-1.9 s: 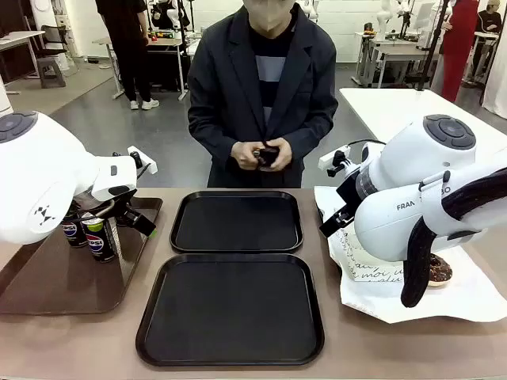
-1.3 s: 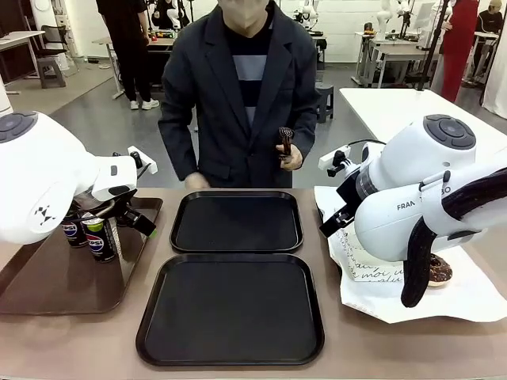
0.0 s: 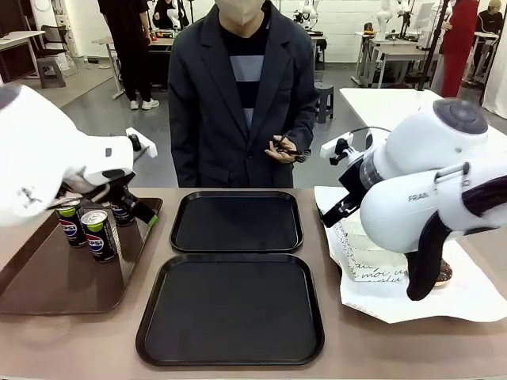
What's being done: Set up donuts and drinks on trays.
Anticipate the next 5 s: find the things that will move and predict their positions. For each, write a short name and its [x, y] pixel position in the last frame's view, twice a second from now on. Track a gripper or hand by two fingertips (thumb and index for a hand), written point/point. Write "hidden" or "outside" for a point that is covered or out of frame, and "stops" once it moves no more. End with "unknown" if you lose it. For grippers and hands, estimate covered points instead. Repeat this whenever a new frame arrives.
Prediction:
metal tongs: [290, 149] [276, 151] [280, 139] [274, 141] [274, 144] [274, 146] [274, 146] [276, 149] [363, 145] [433, 178] [428, 184]
hand on the right: [274, 138]/[269, 151] [280, 140]/[278, 159] [283, 142]/[280, 155] [278, 142]/[273, 160] [278, 143]/[275, 161] [278, 143]/[274, 162] [277, 143]/[273, 164] [280, 145]/[279, 165] [357, 142]/[370, 155] [425, 168]/[446, 179] [423, 175]/[440, 184]
robot's left gripper: [152, 224]/[126, 206] [106, 210]/[82, 187] [104, 210]/[78, 188] [73, 173]/[48, 191] [29, 158]/[10, 192] outside outside stops
robot's right gripper: [352, 206]/[325, 224] [388, 188]/[358, 214] [391, 188]/[361, 214] [441, 193]/[419, 182] [498, 204]/[495, 175] outside outside stops

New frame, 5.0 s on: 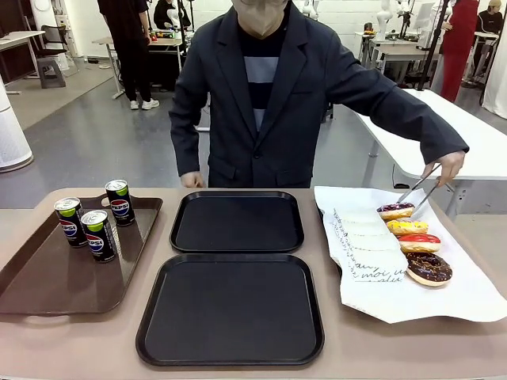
metal tongs: [428, 184] [421, 171] [390, 161] [345, 156] [297, 152] [286, 154] [293, 149] [302, 145] [305, 141] [294, 139] [284, 136]
purple-topped donut: [396, 211] [408, 187] [389, 165] [328, 155] [257, 147] [240, 166] [241, 177] [261, 207] [273, 226] stops
white paper holder with script: [357, 221] [357, 221] [357, 221] [303, 202] [236, 179] [235, 183] [239, 188] [260, 216] [272, 233] stops
hand on the left: [202, 185]/[195, 188] [259, 155]/[259, 162] [322, 203]/[326, 206] [284, 191]/[287, 198] [220, 165]/[223, 177] [222, 168]/[223, 179] [223, 173]/[225, 184] [240, 196]/[239, 206] [231, 177]/[228, 186] outside outside
hand on the right: [423, 175]/[440, 184] [417, 165]/[433, 173] [381, 161]/[396, 168] [343, 155]/[352, 164] [304, 148]/[306, 160] [298, 144]/[288, 158] [299, 146]/[299, 161] [299, 143]/[299, 160] [296, 139]/[296, 158] [286, 138]/[286, 157] [278, 138]/[277, 156]
robot's left gripper: outside outside [1, 142]/outside [69, 182]/[26, 197] [105, 210]/[62, 215] [112, 218]/[70, 220] [110, 217]/[68, 220] [115, 220]/[74, 223] [120, 223]/[80, 225] [118, 226]/[78, 229] [114, 231]/[87, 233]

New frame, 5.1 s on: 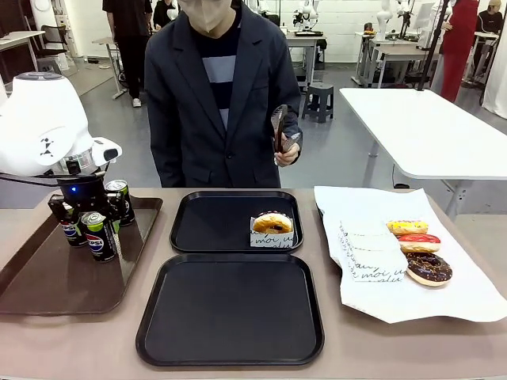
black and green Pepsi can: [99, 236] [97, 236] [86, 199] [81, 190] [103, 186] [170, 191] [201, 201] [186, 208] [105, 203] [69, 207] [64, 208]
metal tongs: [283, 135] [288, 141] [312, 147] [387, 168] [440, 188] [439, 197] [417, 183] [379, 155] [356, 146] [321, 139] [292, 144]
yellow-topped donut: [407, 228] [407, 228] [407, 228] [407, 228] [407, 228] [407, 228] [400, 200] [379, 156] [353, 145] [302, 128] [261, 140]
white paper holder with script: [364, 234] [364, 234] [364, 234] [364, 234] [364, 234] [364, 234] [364, 234] [364, 234] [345, 222] [248, 179] [225, 171]
hand on the left: outside outside outside outside outside outside [254, 168]/[257, 175] [327, 204]/[335, 205] [322, 215]/[329, 219] [235, 164]/[235, 175] [213, 154]/[211, 167]
hand on the right: [279, 138]/[277, 156] [283, 141]/[277, 158] [305, 146]/[299, 161] [380, 163]/[392, 176] [431, 183]/[455, 194] [432, 190]/[452, 200] [408, 179]/[426, 186] [369, 157]/[382, 165] [349, 146]/[359, 155] [325, 139]/[326, 153] [299, 139]/[295, 153]
robot's left gripper: [111, 233]/[90, 234] [101, 234]/[95, 234] [100, 193]/[73, 195] [86, 179]/[57, 180] [117, 181]/[90, 181] [190, 190]/[167, 186] [216, 201]/[196, 198] [211, 206]/[190, 203] [109, 201]/[84, 194] [74, 204]/[48, 197] [78, 205]/[52, 198]

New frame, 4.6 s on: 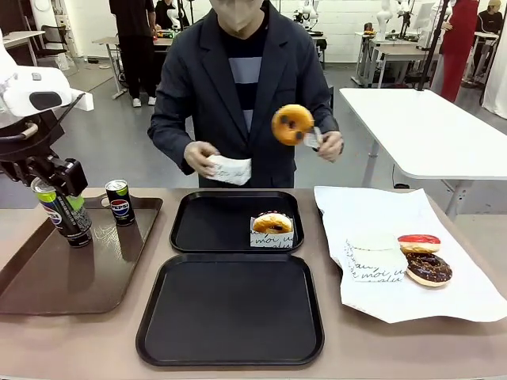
black and green Pepsi can: [62, 207] [65, 208] [79, 207] [122, 205] [101, 211] [79, 217] [78, 218] [149, 204] [183, 203] [193, 214] [193, 219]
metal tongs: [314, 138] [286, 145] [267, 149] [281, 139] [289, 139] [297, 140] [302, 141] [296, 142] [289, 138] [297, 141] [341, 151]
yellow-topped donut: [292, 124] [253, 144] [223, 162] [229, 179] [247, 229] [264, 280] [278, 321] stops
white paper holder with script: [229, 170] [225, 172] [222, 174] [231, 191] [247, 240] [262, 289] [275, 328] stops
hand on the left: [218, 154]/[216, 166] [212, 154]/[209, 167] [208, 156]/[205, 170] [210, 163]/[208, 178] [206, 169]/[205, 183] [202, 174]/[202, 187] [197, 180]/[196, 191] [190, 187]/[185, 192] outside outside outside
hand on the right: [321, 137]/[319, 153] [294, 139]/[288, 154] [275, 141]/[267, 155] [287, 143]/[281, 158] [291, 142]/[285, 159] [294, 141]/[290, 159] [295, 141]/[292, 159] [289, 143]/[282, 158] [283, 141]/[274, 155] [293, 142]/[286, 158] [340, 147]/[342, 164]
robot's left gripper: [76, 205]/[50, 198] [78, 205]/[52, 198] [89, 206]/[64, 198] [151, 203]/[129, 197] [110, 211]/[88, 206] [50, 219]/[25, 213] [81, 217]/[58, 210] [170, 201]/[148, 196] [196, 202]/[176, 198] [205, 214]/[186, 209] [209, 210]/[179, 202]

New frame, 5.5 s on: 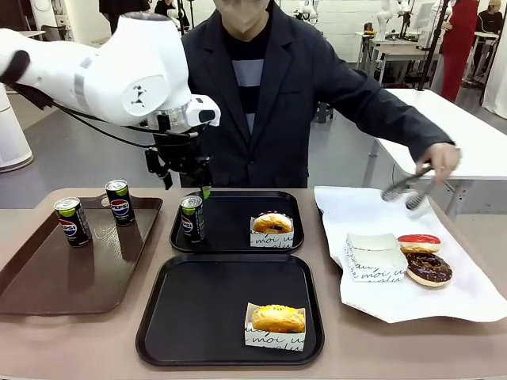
metal tongs: [422, 180] [462, 205] [452, 199] [435, 192] [392, 180] [361, 165] [353, 162] [348, 160] [331, 152] [300, 147] [274, 149]
red-glazed donut: [418, 243] [418, 243] [413, 236] [406, 223] [392, 187] [367, 164] [360, 155] [355, 151] [328, 138] [276, 137] [230, 153]
white paper holder with script: [372, 249] [372, 249] [371, 249] [370, 249] [370, 249] [370, 249] [370, 249] [355, 227] [292, 187] [227, 174] [226, 173]
hand on the left: outside outside outside outside [206, 183]/[201, 188] [264, 155]/[261, 164] [344, 224]/[355, 229] [333, 214]/[338, 221] [275, 171]/[278, 187] [213, 159]/[216, 172] [212, 158]/[214, 171]
hand on the right: [418, 172]/[438, 182] [456, 195]/[472, 215] [448, 188]/[463, 205] [430, 181]/[445, 194] [382, 175]/[395, 180] [353, 166]/[364, 174] [345, 166]/[350, 176] [342, 164]/[347, 174] [330, 154]/[332, 167] [307, 144]/[302, 159] [284, 141]/[276, 153]
robot's left gripper: [205, 197]/[171, 189] [194, 201]/[158, 192] [195, 199]/[159, 190] [125, 161]/[83, 158] [70, 168]/[25, 171] [70, 171]/[26, 175] [70, 171]/[25, 175] [79, 203]/[37, 204] [82, 209]/[42, 209] [85, 213]/[47, 214] [90, 215]/[53, 217]

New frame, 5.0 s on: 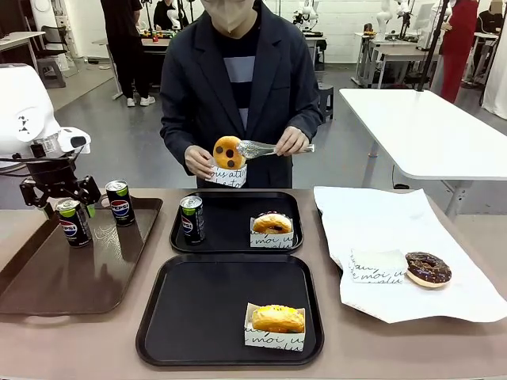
black and green Pepsi can: [73, 222] [73, 222] [69, 218] [64, 212] [59, 207] [27, 189] [21, 194] [24, 193] [79, 207] [152, 233] [189, 249]
metal tongs: [274, 149] [274, 148] [284, 148] [297, 149] [309, 149] [316, 150] [316, 150] [305, 149] [295, 150] [291, 150] [290, 151]
red-glazed donut: [230, 153] [230, 161] [237, 168] [245, 175] [253, 181] [274, 268] [275, 272] stops
white paper holder with script: [226, 173] [228, 173] [237, 180] [249, 189] [260, 198] [276, 279] stops
hand on the left: [212, 158]/[214, 171] [214, 159]/[215, 171] [219, 165]/[223, 180] [226, 173]/[232, 191] [233, 180]/[241, 202] [252, 258]/[259, 285] [250, 267]/[257, 290] [214, 194]/[216, 209] outside outside outside
hand on the right: [284, 141]/[276, 153] [282, 140]/[275, 152] [288, 140]/[282, 155] [295, 142]/[291, 160] [303, 143]/[300, 164] [310, 143]/[308, 162] [310, 143]/[307, 163] [300, 142]/[293, 164] [289, 144]/[279, 163] [284, 145]/[274, 163] [283, 146]/[274, 164]
robot's left gripper: [90, 215]/[53, 217] [92, 217]/[55, 218] [85, 220]/[65, 221] [76, 221]/[74, 221] [76, 206]/[51, 207] [41, 185]/[12, 184] [39, 190]/[9, 189] [39, 190]/[9, 189] [94, 199]/[69, 195] [181, 236]/[160, 227] [201, 251]/[180, 243]

